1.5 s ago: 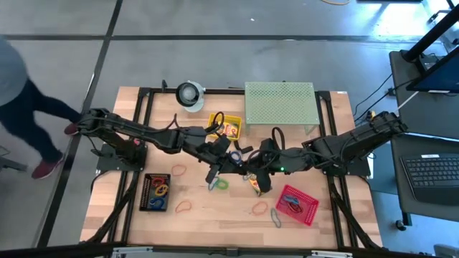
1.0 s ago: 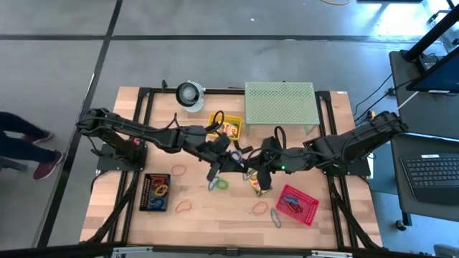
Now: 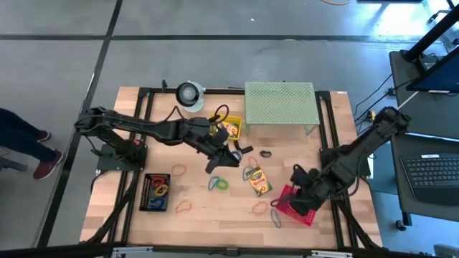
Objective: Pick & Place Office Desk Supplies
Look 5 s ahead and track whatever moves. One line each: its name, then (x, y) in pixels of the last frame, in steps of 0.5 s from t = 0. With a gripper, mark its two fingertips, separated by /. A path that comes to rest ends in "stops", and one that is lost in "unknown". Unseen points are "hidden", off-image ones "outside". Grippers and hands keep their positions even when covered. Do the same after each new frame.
robot's left gripper: (239, 157)/(238, 159) (235, 149)/(235, 151) (232, 151)/(232, 153) (217, 145)/(217, 147) (203, 137)/(203, 139) (192, 132)/(193, 135) (192, 132)/(192, 134) (192, 132)/(192, 135) (192, 132)/(192, 135) (194, 132)/(195, 134) (224, 147)/(224, 149)
robot's right gripper: (295, 197)/(295, 197) (295, 204)/(295, 204) (294, 207)/(297, 202) (291, 206)/(293, 198) (262, 182)/(261, 177) (254, 179)/(251, 172) (253, 178)/(251, 173) (250, 175)/(250, 175) (251, 174)/(251, 174) (270, 182)/(270, 182) (295, 203)/(295, 203)

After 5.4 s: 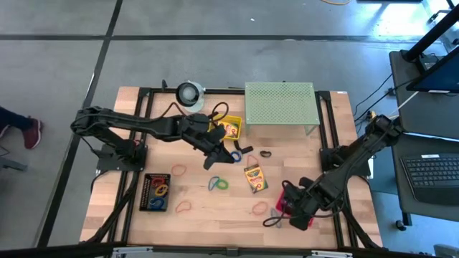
robot's left gripper: (234, 153)/(234, 155) (243, 153)/(244, 155) (249, 157)/(250, 158) (243, 159)/(244, 163) (241, 157)/(242, 162) (238, 158)/(239, 164) (238, 158)/(239, 163) (238, 158)/(239, 164) (237, 160)/(238, 165) (233, 154)/(234, 159) (218, 134)/(219, 139)
robot's right gripper: (294, 208)/(294, 208) (295, 208)/(295, 208) (294, 209)/(296, 206) (288, 207)/(293, 200) (287, 199)/(290, 194) (295, 211)/(298, 206) (296, 215)/(299, 208) (301, 212)/(304, 207) (298, 218)/(299, 214) (289, 205)/(291, 202) (259, 175)/(260, 172)

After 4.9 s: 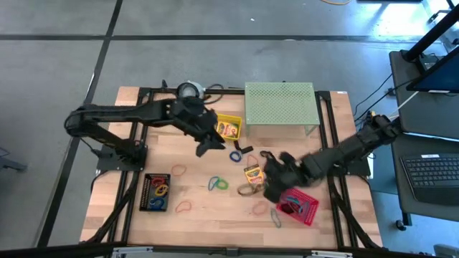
robot's left gripper: (224, 136)/(224, 141) (199, 126)/(201, 131) (188, 129)/(190, 133) stops
robot's right gripper: (266, 180)/(268, 177) (253, 167)/(253, 164) (259, 154)/(259, 151) (264, 154)/(264, 151) (267, 156)/(267, 154) (265, 158)/(265, 158) (269, 162)/(269, 162) (270, 166)/(271, 163) (267, 169)/(271, 160) (270, 165)/(270, 165) (275, 169)/(275, 169)

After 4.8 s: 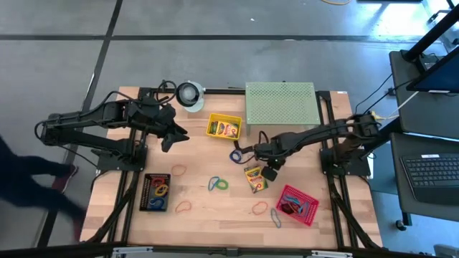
robot's left gripper: (186, 129)/(188, 133) (187, 129)/(188, 133) (188, 132)/(190, 136) (202, 142)/(203, 147) (213, 158)/(212, 164) (221, 170)/(219, 177) (225, 182)/(222, 188) (225, 180)/(223, 185) (227, 185)/(226, 185) (232, 175)/(232, 175) (204, 164)/(204, 164)
robot's right gripper: (274, 166)/(274, 166) (281, 180)/(281, 180) (296, 203)/(296, 203) (291, 206)/(292, 205) (291, 209)/(297, 203) (291, 209)/(297, 203) (290, 210)/(295, 205) (289, 213)/(295, 208) (287, 210)/(292, 206) (283, 207)/(289, 203) (280, 201)/(285, 197)

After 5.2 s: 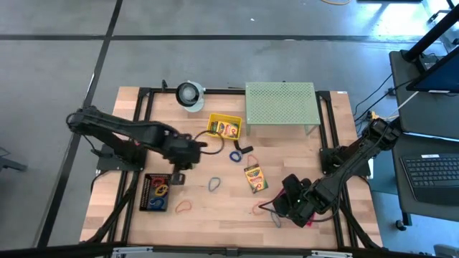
robot's left gripper: (192, 162)/(192, 162) (164, 180)/(164, 180) (164, 185)/(165, 185) (161, 183)/(162, 186) (163, 185)/(165, 192) (180, 168)/(181, 174) (183, 164)/(184, 170) (180, 168)/(182, 173) (179, 172)/(179, 172) (188, 177)/(188, 177) (184, 172)/(184, 172)
robot's right gripper: (278, 199)/(284, 195) (261, 197)/(266, 193) (244, 188)/(248, 184) (244, 188)/(248, 184) (243, 187)/(247, 183) (243, 184)/(247, 179) (243, 185)/(247, 180) (243, 185)/(247, 180) (243, 185)/(247, 180) (239, 185)/(242, 181) (234, 182)/(236, 178)

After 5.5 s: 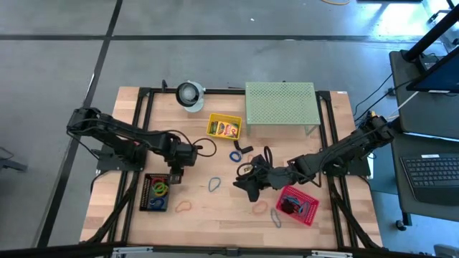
red rubber band: hidden hidden hidden hidden hidden (201, 162) (213, 154) (218, 149) (221, 150) (225, 149) (227, 148)
robot's left gripper: (184, 167)/(183, 174) (184, 164)/(184, 174) (184, 166)/(183, 177) (181, 171)/(181, 172) (185, 175)/(185, 175) (207, 158)/(207, 158) (219, 146)/(219, 146) (220, 143)/(220, 144) (225, 143)/(225, 143) (230, 144)/(230, 144) (229, 141)/(228, 143)
robot's right gripper: (233, 184)/(236, 179) (233, 184)/(236, 179) (233, 184)/(236, 179) (233, 184)/(236, 179) (233, 183)/(236, 179) (227, 173)/(229, 169) (224, 163)/(225, 158) (221, 151)/(224, 146) (220, 147)/(223, 143) (222, 145)/(222, 144) (224, 146)/(224, 146)

